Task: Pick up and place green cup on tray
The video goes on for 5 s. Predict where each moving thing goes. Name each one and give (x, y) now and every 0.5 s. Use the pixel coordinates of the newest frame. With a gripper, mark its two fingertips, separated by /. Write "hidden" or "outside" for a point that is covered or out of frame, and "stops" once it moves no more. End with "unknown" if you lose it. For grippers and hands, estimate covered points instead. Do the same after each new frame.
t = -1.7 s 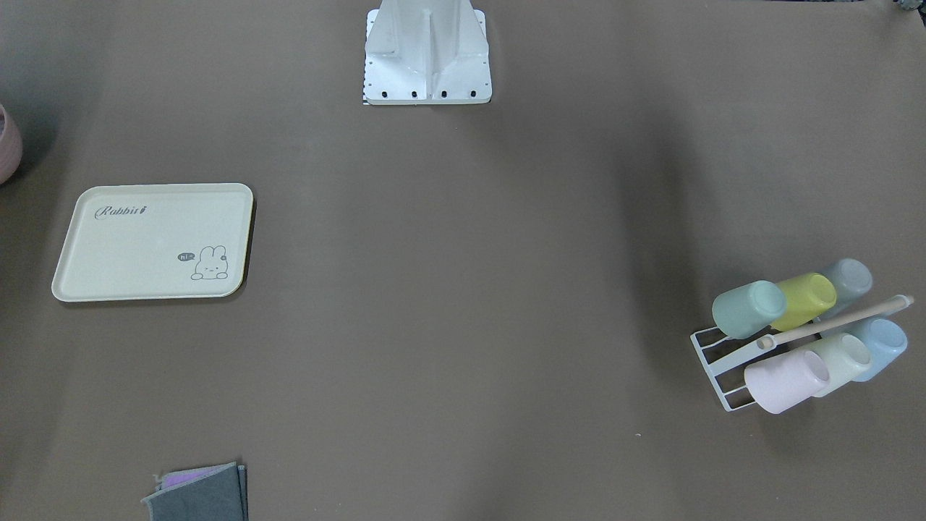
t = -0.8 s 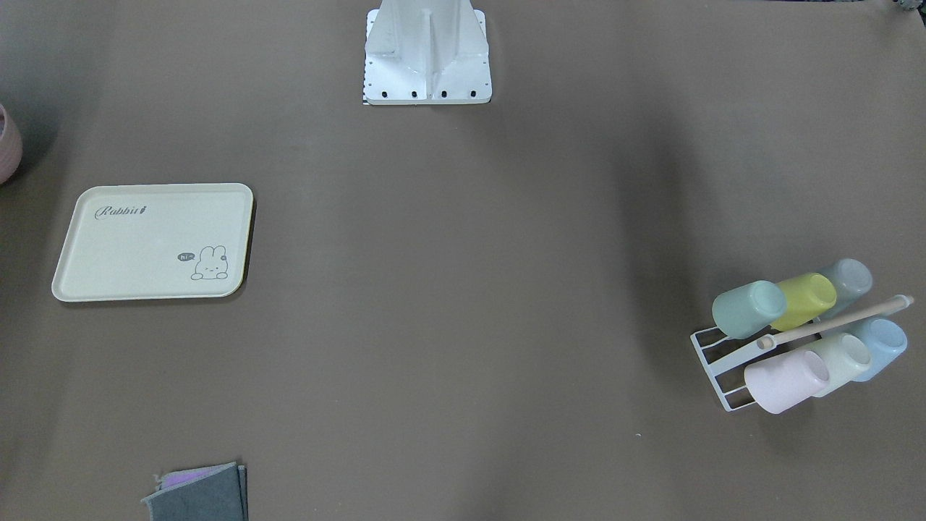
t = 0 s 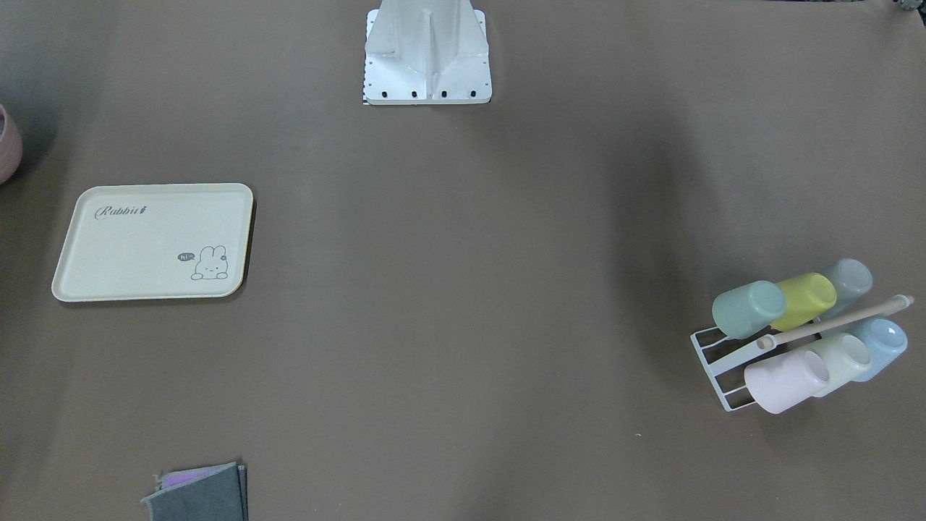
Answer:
robot's left gripper: outside outside outside outside outside outside/(918, 244) (919, 275)/(839, 255) (869, 278)/(812, 257) (802, 276)/(783, 255) (749, 274)/(765, 251) (740, 284)/(774, 257)
robot's right gripper: outside outside outside outside outside outside (5, 210)/outside (48, 232)/outside (64, 244)/(14, 240) (83, 252)/(36, 248) (86, 255)/(46, 252)

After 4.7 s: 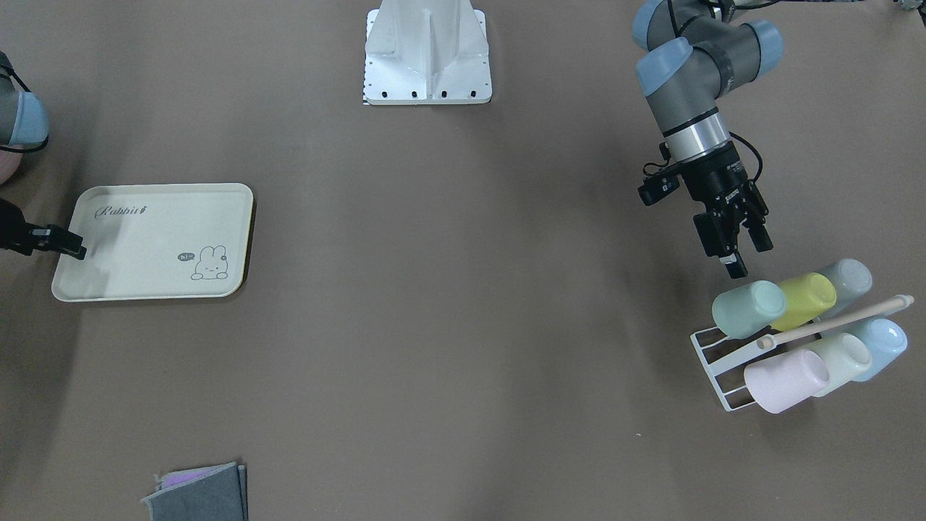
cream rabbit tray: (155, 242) (154, 246) (154, 250) (162, 250) (182, 247) (205, 247) (273, 251) (345, 254) (403, 259) (434, 253) (439, 238)
robot's left gripper: (741, 276)/(766, 252) (742, 288)/(777, 261) (729, 291)/(770, 264) (725, 301)/(767, 276) (731, 311)/(773, 286) (721, 325)/(765, 302) (724, 331)/(768, 308) (725, 335)/(769, 311) (726, 336)/(768, 313) (732, 337)/(763, 321) (733, 337)/(764, 321)
robot's right gripper: (86, 253)/(39, 249) (84, 255)/(50, 253) (78, 255)/(61, 254) (73, 257)/(70, 257) (86, 253)/(83, 254) (113, 257)/(111, 257) (165, 275)/(163, 276) (252, 277)/(249, 278) (334, 274)/(332, 275) (360, 280)/(357, 281) (370, 259)/(368, 260)

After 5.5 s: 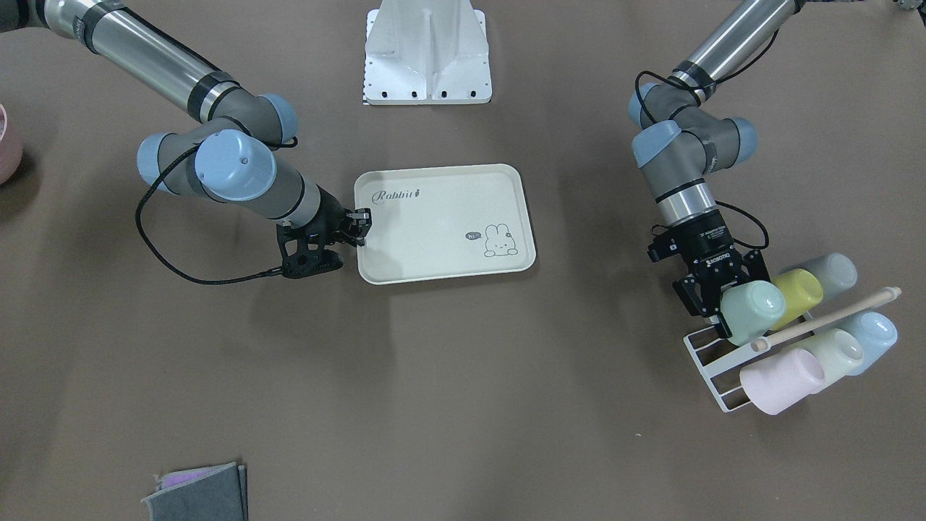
mint green cup: (750, 311) (753, 306) (761, 300) (769, 295) (771, 288) (738, 281) (705, 274) (641, 257) (567, 238) (489, 219) (456, 221)
robot's left gripper: (728, 336)/(761, 322) (729, 331)/(764, 318) (738, 327)/(774, 314) (745, 323)/(783, 309) (744, 316)/(783, 304) (727, 302)/(762, 297) (678, 291)/(698, 294) (617, 269)/(620, 274) (550, 256)/(536, 249) (476, 239)/(456, 220) (447, 238)/(424, 213)
robot's right gripper: (364, 242)/(362, 242) (362, 241)/(360, 242) (359, 240)/(357, 240) (357, 233)/(335, 237) (291, 255)/(243, 259) (93, 293)/(34, 293) outside outside outside outside outside

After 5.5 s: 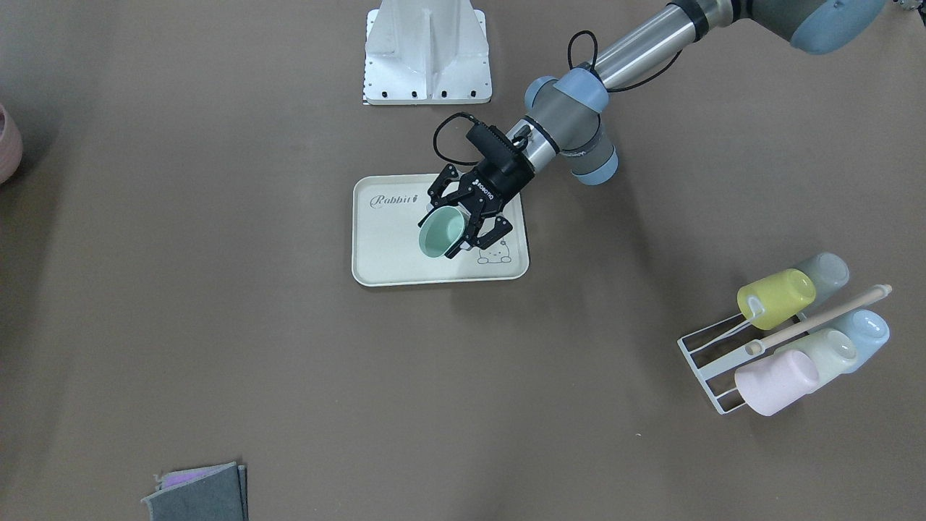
mint green cup: (446, 233) (434, 226) (421, 219) (420, 217) (423, 217) (431, 216) (445, 213) stops
robot's left gripper: (445, 253)/(422, 227) (429, 254)/(408, 228) (417, 240)/(401, 214) (412, 232)/(399, 206) (416, 235)/(403, 208) (422, 234)/(409, 207) (447, 235)/(428, 198) (452, 230)/(432, 193) (442, 215)/(422, 177) (438, 220)/(415, 181) (489, 263)/(456, 228)

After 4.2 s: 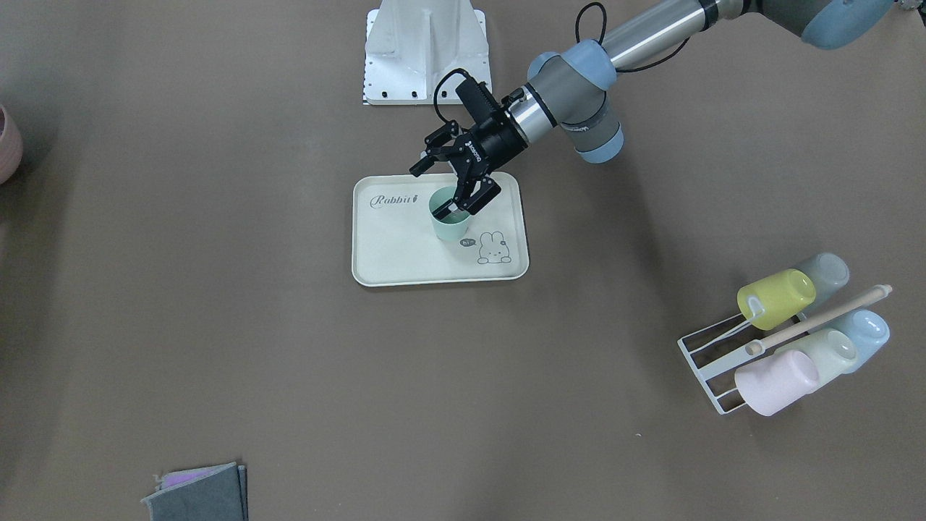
robot's left gripper: (435, 213)/(415, 174) (455, 238)/(427, 200) (532, 284)/(493, 254) (624, 315)/(585, 293) (674, 324)/(624, 300) (765, 339)/(695, 307) (855, 325)/(771, 295) outside/(856, 256) outside/(884, 195) outside outside

